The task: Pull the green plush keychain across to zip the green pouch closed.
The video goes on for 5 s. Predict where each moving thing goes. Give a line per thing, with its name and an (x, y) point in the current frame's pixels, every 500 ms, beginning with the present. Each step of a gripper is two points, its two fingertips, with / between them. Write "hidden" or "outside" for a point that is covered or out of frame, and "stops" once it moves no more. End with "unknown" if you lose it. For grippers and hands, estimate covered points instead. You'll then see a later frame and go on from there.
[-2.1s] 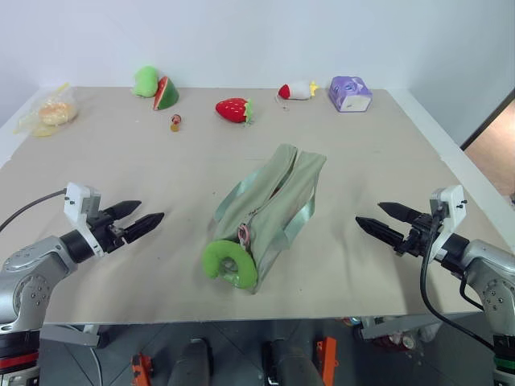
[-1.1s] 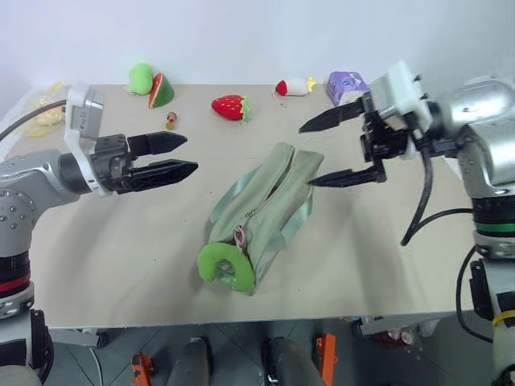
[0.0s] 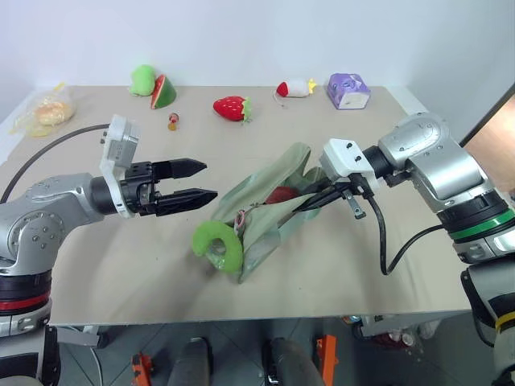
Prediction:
green zippered pouch: (266, 209) (267, 183) (270, 164) (270, 171) (270, 170) (268, 170) (266, 171) (261, 172) stops
green plush keychain: (218, 244) (208, 187) (201, 145) (197, 158) (197, 158) (194, 158) (192, 157) (188, 155) (187, 152) stops
left gripper: (208, 166)/(218, 194) (185, 139)/(198, 162) (175, 133)/(189, 154) (174, 138)/(189, 157) (176, 145)/(191, 164) (176, 150)/(191, 168) (165, 149)/(182, 162) (157, 148)/(176, 154) (173, 149)/(187, 151) (184, 143)/(189, 146) (187, 144)/(191, 148)
right gripper: (295, 201)/(293, 211) (283, 170)/(280, 177) (274, 148)/(270, 159) (271, 142)/(265, 168) (317, 114)/(310, 147) (340, 139)/(330, 165) (328, 158)/(319, 172) (320, 166)/(316, 170) (318, 171)/(314, 175) stops

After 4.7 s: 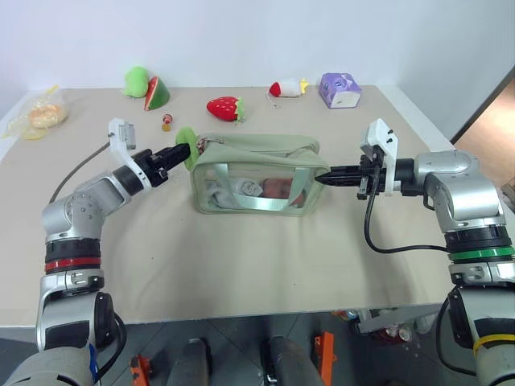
green plush keychain: (188, 148) (188, 149) (219, 124) (238, 124) (249, 142) (248, 140) (246, 140) (245, 140) (245, 141) (248, 141) (250, 141)
left gripper: (187, 144)/(191, 148) (187, 145)/(191, 149) (215, 114)/(219, 119) (225, 104)/(236, 119) (223, 109)/(245, 138) (206, 128)/(225, 152) (190, 152)/(206, 171) (191, 167)/(203, 179) (198, 173)/(206, 179) stops
right gripper: (318, 175)/(314, 179) (318, 175)/(314, 179) (317, 175)/(313, 179) (316, 175)/(312, 179) (315, 175)/(311, 179) (315, 175)/(311, 179) (314, 175)/(310, 179) (314, 176)/(310, 180) (315, 177)/(311, 181) (328, 159)/(319, 175) (305, 128)/(294, 156)

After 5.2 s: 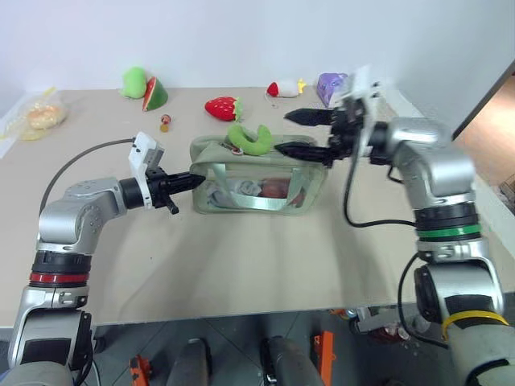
green plush keychain: (250, 141) (251, 138) (250, 136) (249, 133) (258, 128) (310, 118) (359, 125) hidden hidden (340, 187) (325, 195)
left gripper: (201, 175)/(207, 178) (201, 175)/(207, 178) (201, 175)/(207, 178) (201, 175)/(207, 178) (201, 175)/(207, 178) (203, 174)/(209, 178) (206, 174)/(212, 177) (206, 175)/(212, 179) (206, 179)/(212, 182) (196, 171)/(209, 180) (151, 174)/(167, 183)
right gripper: (283, 116)/(274, 146) (264, 119)/(256, 147) (255, 123)/(248, 146) (247, 127)/(241, 146) (256, 128)/(252, 136) (310, 119)/(306, 127) (355, 136)/(352, 143) (326, 186)/(324, 191) (323, 196)/(323, 205) (331, 176)/(323, 193) (373, 162)/(363, 178)

